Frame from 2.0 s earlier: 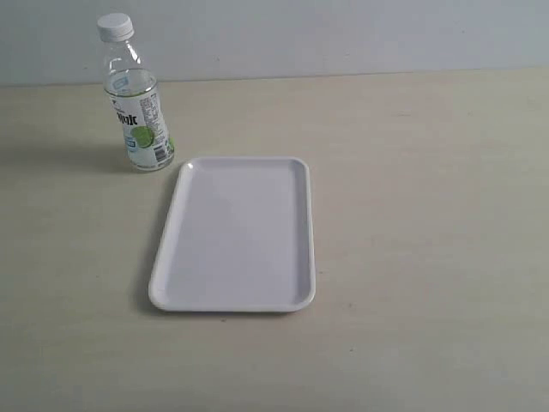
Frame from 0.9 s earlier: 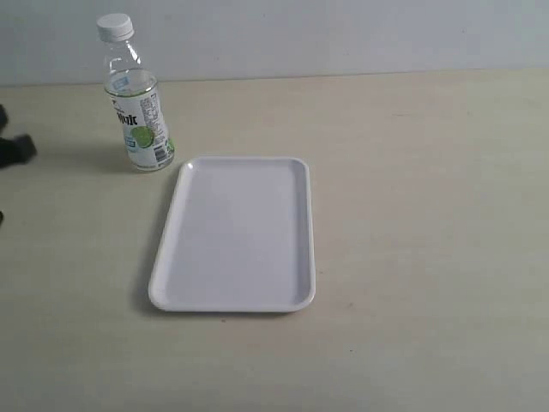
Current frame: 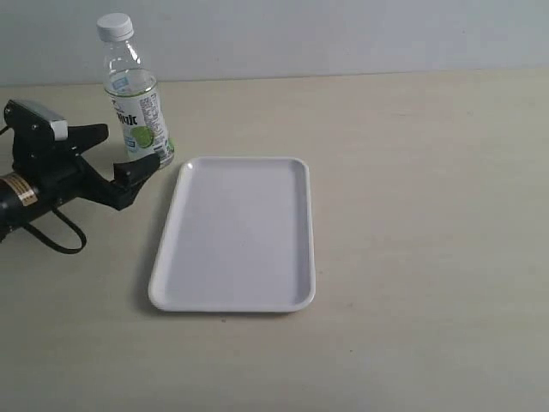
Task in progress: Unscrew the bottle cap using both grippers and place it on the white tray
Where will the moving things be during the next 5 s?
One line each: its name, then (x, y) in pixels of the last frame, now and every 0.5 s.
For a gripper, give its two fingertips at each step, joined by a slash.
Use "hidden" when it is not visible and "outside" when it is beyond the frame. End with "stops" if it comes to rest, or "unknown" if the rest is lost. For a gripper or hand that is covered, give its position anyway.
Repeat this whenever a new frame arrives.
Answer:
clear plastic bottle with lime label: (136, 100) (136, 100) (136, 100) (145, 101) (153, 103) (161, 106) (166, 112) (167, 115) (169, 118) (171, 121) (173, 125)
white bottle cap: (115, 27) (115, 27) (115, 27) (128, 29) (141, 32) (157, 39) (171, 49) (179, 54) (182, 59) (185, 66) (189, 71)
robot's left gripper: (109, 131)/(159, 159) (113, 132)/(161, 150) (135, 123)/(180, 142) (142, 125)/(187, 144) (152, 127)/(185, 144) (161, 125)/(191, 151) (167, 135)/(194, 165) (160, 138)/(187, 171) (162, 142)/(188, 175) (163, 141)/(188, 176) (167, 142)/(190, 180)
robot's right gripper: outside outside outside outside outside outside outside outside (367, 5)/(367, 5) (221, 65)/(237, 61) (175, 44)/(216, 36)

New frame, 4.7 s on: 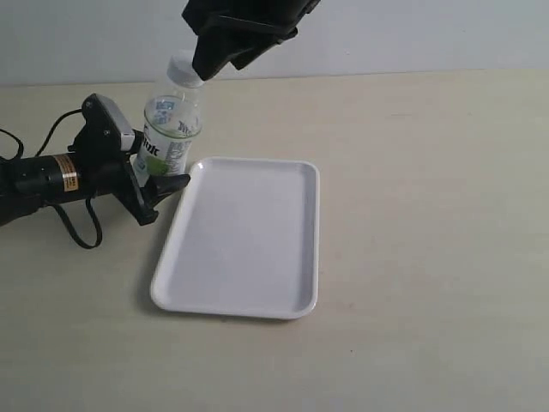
white bottle cap: (186, 69) (191, 73) (192, 74) (192, 74) (194, 75) (198, 73) (195, 73) (192, 73) (191, 72) (187, 70) (181, 70)
robot's right gripper: (197, 69)/(233, 60) (169, 49)/(210, 43) (175, 73)/(214, 66) (174, 72)/(214, 64) (175, 72)/(213, 63) (185, 76)/(221, 62) (176, 84)/(210, 65) (182, 83)/(210, 67) (183, 84)/(207, 65) (185, 85)/(201, 58) (187, 89)/(187, 54)

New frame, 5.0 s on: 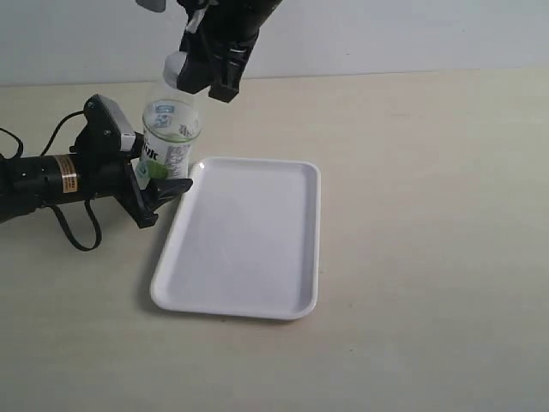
clear plastic bottle with lime label: (171, 126) (168, 130) (167, 131) (163, 131) stops
white bottle cap: (183, 70) (173, 76) (170, 75) (161, 67) (152, 63) (146, 61) (149, 65) (150, 66) (153, 67) (152, 67) (158, 65)
robot's right gripper: (187, 88)/(189, 54) (185, 96)/(170, 58) (188, 95)/(164, 58) (182, 82)/(166, 57) (183, 88)/(163, 49) (142, 40)/(183, 16) (152, 31)/(205, 11) (138, 76)/(188, 43) (133, 75)/(178, 46) (137, 80)/(182, 50) (144, 76)/(176, 55)

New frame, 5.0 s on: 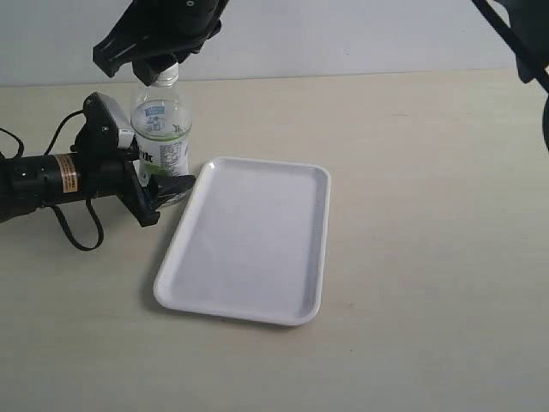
white bottle cap: (159, 65) (152, 66) (146, 64) (147, 63) (149, 63) (151, 62) (152, 61) (148, 62) (147, 63) (153, 65) (156, 67)
robot's right gripper: (144, 76)/(175, 55) (140, 85)/(159, 54) (144, 84)/(144, 45) (120, 63)/(120, 63) (121, 79)/(123, 45) (144, 77)/(178, 39) (143, 71)/(168, 43) (139, 78)/(155, 44) (143, 58)/(143, 55) (140, 65)/(143, 35) (127, 73)/(175, 38)

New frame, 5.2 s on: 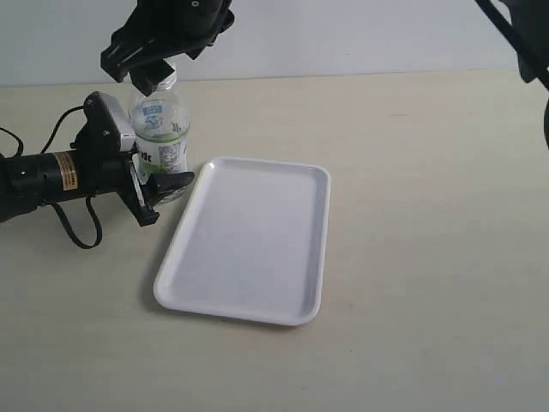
robot's right gripper: (143, 85)/(188, 51) (145, 76)/(178, 52) (142, 80)/(168, 54) (150, 89)/(156, 52) (152, 93)/(136, 53) (159, 90)/(128, 55) (128, 85)/(112, 64) (149, 51)/(178, 14) (140, 86)/(179, 43) (143, 82)/(172, 49) (146, 80)/(169, 51)

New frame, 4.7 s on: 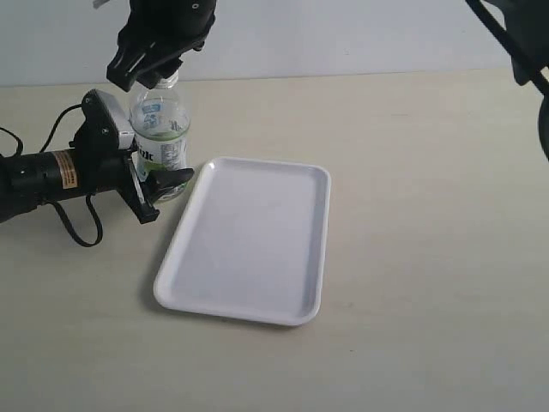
robot's right gripper: (145, 79)/(170, 51) (146, 81)/(167, 50) (152, 85)/(158, 48) (155, 88)/(145, 48) (160, 87)/(139, 49) (164, 85)/(133, 50) (169, 82)/(130, 53) (171, 80)/(130, 54) (172, 82)/(131, 56) (173, 88)/(118, 40) (149, 94)/(149, 35)

